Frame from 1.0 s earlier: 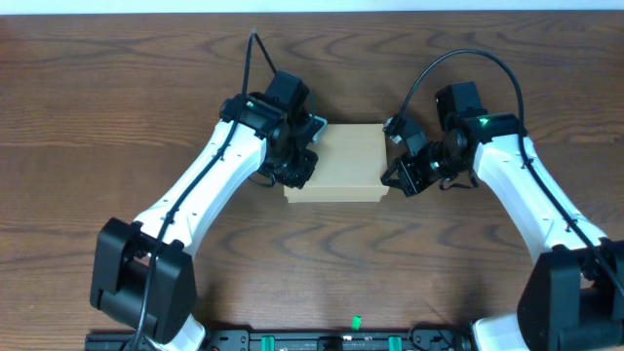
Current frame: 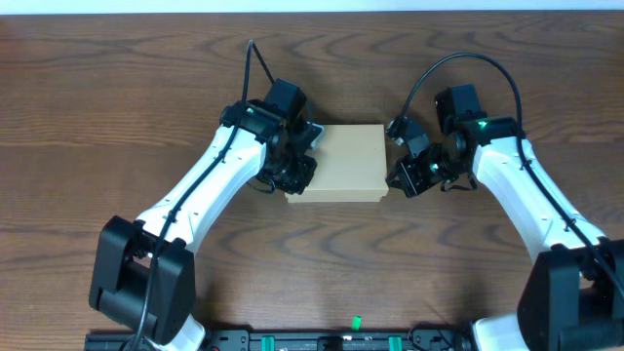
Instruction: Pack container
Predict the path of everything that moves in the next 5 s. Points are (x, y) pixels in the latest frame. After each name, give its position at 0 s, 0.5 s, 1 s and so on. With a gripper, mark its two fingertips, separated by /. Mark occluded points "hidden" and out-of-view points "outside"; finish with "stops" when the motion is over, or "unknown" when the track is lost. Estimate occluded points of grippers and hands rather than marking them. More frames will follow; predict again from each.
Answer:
left gripper: (300, 188)/(296, 180) (283, 196)/(270, 185) (265, 203)/(244, 189) (256, 251)/(195, 226) (254, 254)/(193, 229) (205, 235)/(127, 239) (208, 228)/(142, 232) (210, 221)/(157, 226) (213, 215)/(170, 220) stops
right gripper: (387, 180)/(395, 173) (390, 165)/(403, 154) (393, 150)/(412, 135) (393, 146)/(449, 128) (393, 146)/(449, 129) (393, 146)/(449, 129) (393, 147)/(449, 129) (394, 147)/(449, 129) (394, 150)/(450, 132) (395, 165)/(452, 147) (396, 180)/(455, 163)

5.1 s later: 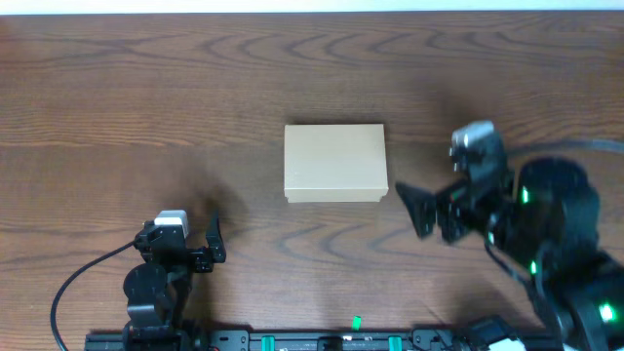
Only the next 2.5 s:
right gripper: (396, 183)/(455, 166) (391, 241)/(436, 229) (386, 258)/(427, 250) (384, 260)/(425, 253) stops

